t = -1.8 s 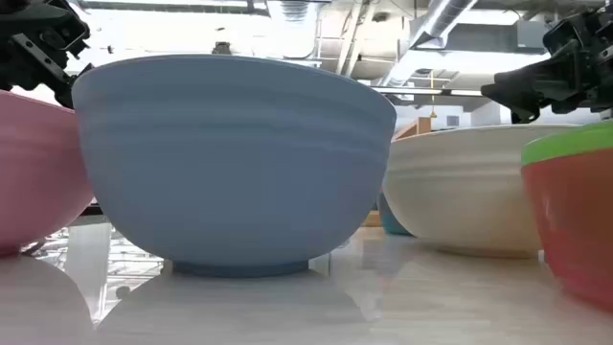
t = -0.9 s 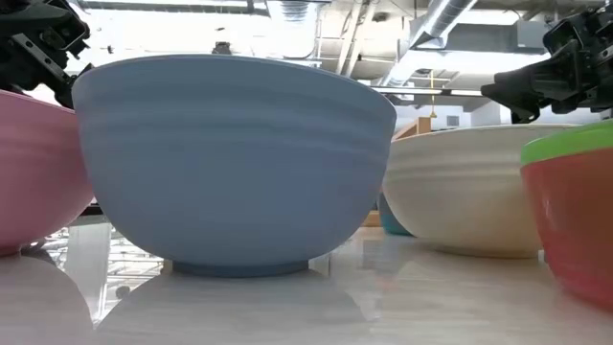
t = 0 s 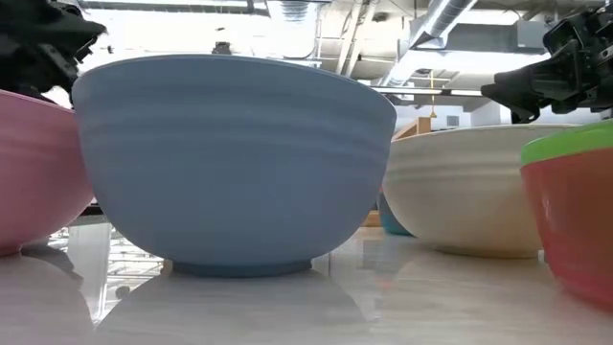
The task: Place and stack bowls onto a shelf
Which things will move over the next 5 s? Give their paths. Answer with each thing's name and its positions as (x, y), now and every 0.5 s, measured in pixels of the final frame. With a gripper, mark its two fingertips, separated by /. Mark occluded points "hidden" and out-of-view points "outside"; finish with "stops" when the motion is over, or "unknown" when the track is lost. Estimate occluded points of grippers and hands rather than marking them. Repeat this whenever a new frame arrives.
robot's left gripper: (166, 82)/(139, 45) (178, 32)/outside (212, 43)/(224, 8) (306, 35)/(329, 1) (350, 67)/(376, 43) (355, 131)/(382, 121) (393, 134)/(414, 127) (396, 137)/(415, 134) (386, 160)/(407, 160) (387, 174)/(402, 176) (391, 181)/(399, 182)

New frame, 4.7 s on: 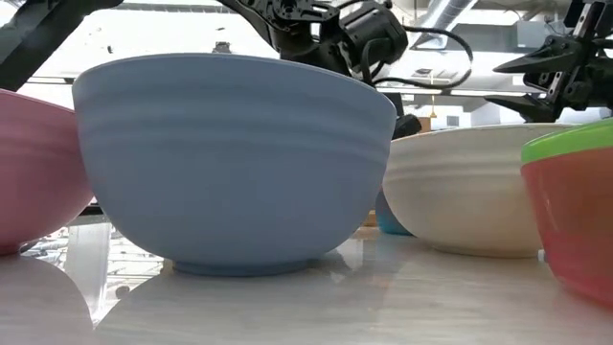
translucent blue cup: (415, 203) (414, 203) (414, 203) (409, 201) (408, 196) (402, 196) (395, 198) (388, 199) stops
translucent orange cup: (415, 194) (414, 194) (414, 194) (410, 192) (410, 187) (404, 188) (396, 190) (388, 192) stops
robot's left gripper: (388, 182)/(400, 184) (397, 180)/(405, 181) (390, 173)/(404, 174) (397, 180)/(397, 180) (402, 156)/(402, 156) (415, 127)/(415, 127) (418, 113)/(418, 113) (399, 114)/(400, 114) (377, 138)/(390, 138) (377, 161)/(384, 164) (382, 163)/(387, 165)

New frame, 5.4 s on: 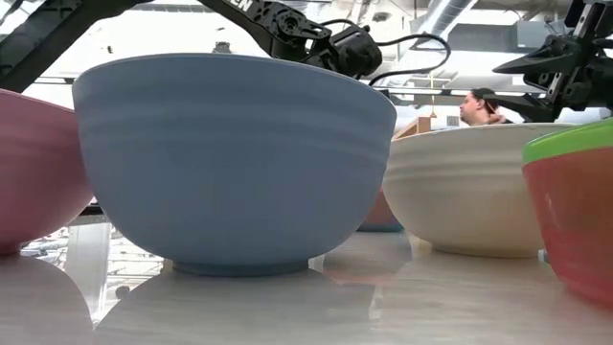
robot's left gripper: (381, 171)/(386, 173) (377, 179)/(379, 180) (375, 173)/(381, 177) (378, 179)/(380, 180) (378, 179)/(379, 179) (377, 170)/(377, 170) (396, 127)/(396, 127) (381, 116)/(381, 116) (365, 151)/(369, 152) (362, 164)/(366, 166) (356, 175)/(360, 177)

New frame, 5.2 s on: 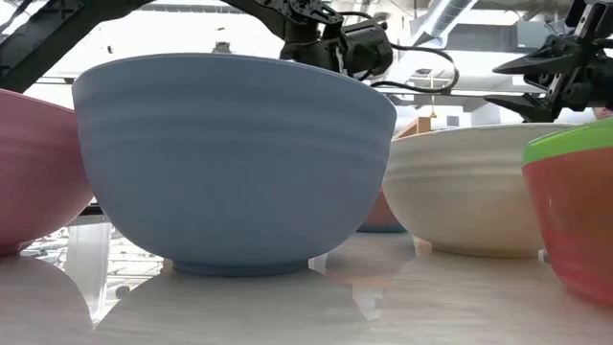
translucent blue cup: (385, 201) (377, 201) (367, 201) (369, 201) (369, 201) (369, 201) (362, 201) (362, 201) (362, 201) (366, 200) (367, 200)
translucent orange cup: (385, 194) (377, 193) (367, 193) (369, 194) (369, 194) (369, 194) (362, 193) (362, 193) (362, 193) (366, 192) (367, 192)
robot's left gripper: (358, 175)/(361, 176) (358, 177)/(359, 177) (358, 175)/(358, 175) (367, 157)/(367, 157) (359, 167)/(363, 169) (359, 176)/(360, 177) (358, 177)/(359, 177) (355, 178)/(359, 179) (358, 184)/(358, 184) (363, 170)/(364, 171) (361, 169)/(361, 169)

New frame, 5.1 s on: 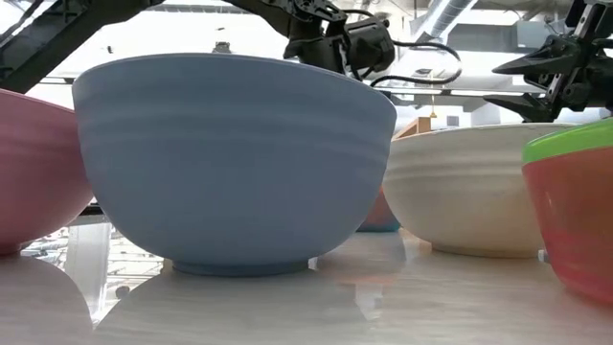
translucent blue cup: (368, 200) (363, 198) (363, 199) (363, 199) (366, 200) (369, 201) (369, 201) hidden (407, 113) (410, 114) (413, 115)
translucent orange cup: (368, 193) (363, 189) (363, 191) (363, 191) (366, 191) (369, 192) (369, 193) (365, 162) (398, 112) (408, 101) (410, 101)
robot's left gripper: (363, 169)/(364, 170) (361, 179)/(364, 182) (364, 174)/(364, 174) (367, 174)/(369, 175) (364, 170)/(369, 173) (367, 178)/(368, 179) (367, 181)/(367, 181) (377, 149)/(377, 149) (385, 114)/(385, 114) (389, 111)/(389, 111) (394, 104)/(394, 104)

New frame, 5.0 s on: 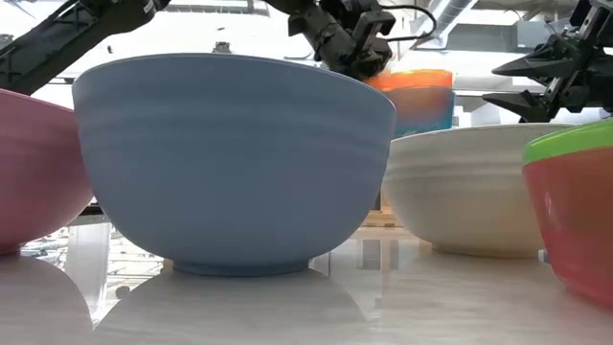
translucent blue cup: (413, 115) (400, 203) (391, 204) stops
translucent orange cup: (410, 101) (411, 106) (356, 121) (327, 193) (316, 220) stops
robot's left gripper: (394, 104)/(394, 104) (397, 104)/(397, 104) (354, 99)/(354, 99) (351, 155)/(351, 155) (341, 171)/(341, 171) (346, 172)/(346, 172) (349, 171)/(349, 171) (351, 164)/(361, 158) (364, 116)/(370, 106) (358, 59)/(358, 46) (361, 14)/outside
robot's right gripper: (498, 74)/(488, 101) (496, 72)/(486, 98) (494, 76)/(485, 101) (483, 81)/(479, 105) (481, 83)/(478, 106) (482, 83)/(478, 106) (482, 83)/(478, 106) (482, 83)/(478, 106) (482, 83)/(478, 106) (482, 83)/(478, 106) (487, 80)/(481, 104)

